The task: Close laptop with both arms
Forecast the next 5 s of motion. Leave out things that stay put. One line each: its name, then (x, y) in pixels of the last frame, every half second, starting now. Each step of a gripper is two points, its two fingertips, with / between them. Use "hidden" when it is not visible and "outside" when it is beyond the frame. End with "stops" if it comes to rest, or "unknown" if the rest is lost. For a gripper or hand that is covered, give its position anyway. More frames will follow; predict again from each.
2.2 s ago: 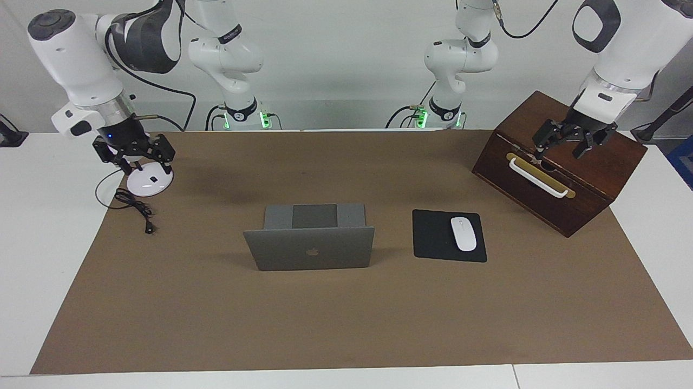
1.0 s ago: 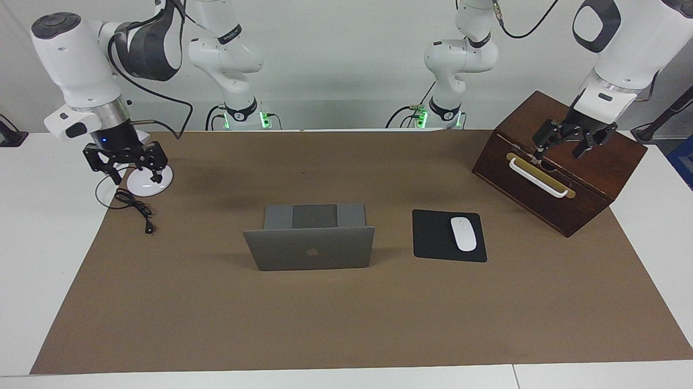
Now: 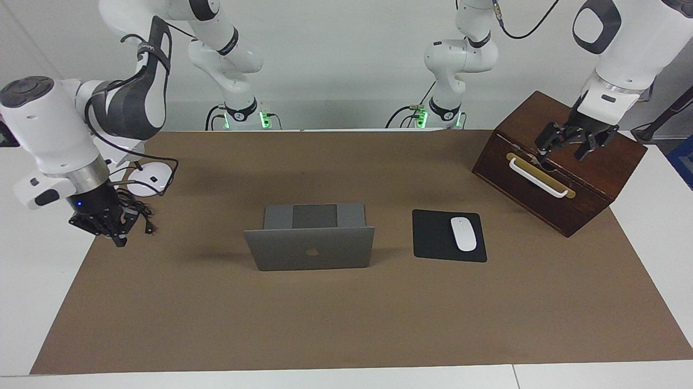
robot's left gripper: (544, 159)/(578, 156) (542, 160)/(575, 157) (552, 164)/(558, 163) (539, 173)/(539, 173) (492, 182)/(492, 182) (435, 183)/(435, 183) (394, 183)/(394, 183) (370, 191)/(370, 191) (366, 197)/(367, 197) (359, 208)/(359, 208) (352, 214)/(352, 214)
robot's right gripper: (122, 244)/(122, 244) (152, 266)/(153, 266) (228, 259)/(228, 259) (258, 251)/(258, 251) (268, 248)/(269, 248) (272, 251)/(272, 251) (273, 253)/(274, 253) (282, 257)/(282, 257) (285, 262)/(286, 262) (295, 260)/(296, 260) (296, 260)/(297, 260)

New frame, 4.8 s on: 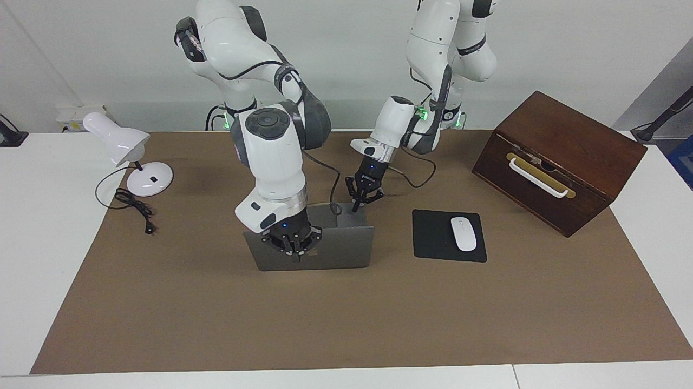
robot's right gripper: (296, 260)/(297, 260) (296, 260)/(297, 260) (296, 259)/(296, 259) (295, 258)/(296, 258) (296, 258)/(296, 258) (296, 251)/(296, 251) (290, 237)/(291, 237) (293, 234)/(294, 234) (295, 239)/(295, 239) stops

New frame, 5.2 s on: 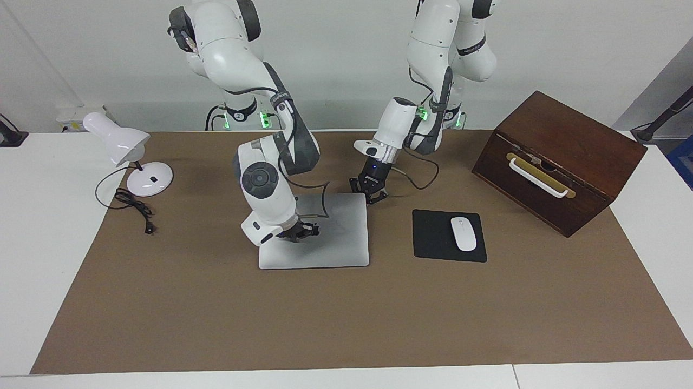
robot's left gripper: (358, 213)/(358, 213) (358, 213)/(358, 213) (358, 213)/(358, 213) (358, 213)/(359, 213) (360, 214)/(361, 214) (364, 210)/(364, 210) (365, 194)/(366, 194) (382, 174)/(382, 174) (413, 155)/(414, 155) (466, 154)/(466, 154) (504, 147)/(532, 149)
robot's right gripper: (295, 240)/(295, 240) (295, 240)/(295, 240) (282, 233)/(282, 233) (213, 205)/(214, 205) (118, 177)/(151, 175) (99, 164)/(139, 162) (122, 164)/(161, 161) (142, 165)/(182, 159) stops

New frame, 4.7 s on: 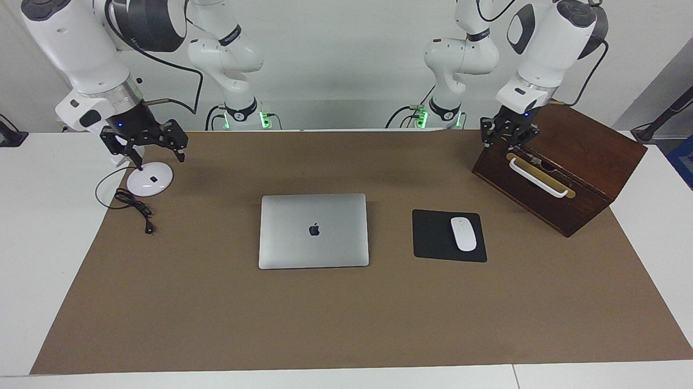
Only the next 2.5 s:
robot's left gripper: (488, 153)/(500, 154) (518, 146)/(550, 145) (543, 144)/(577, 142) (543, 157)/(577, 156) stops

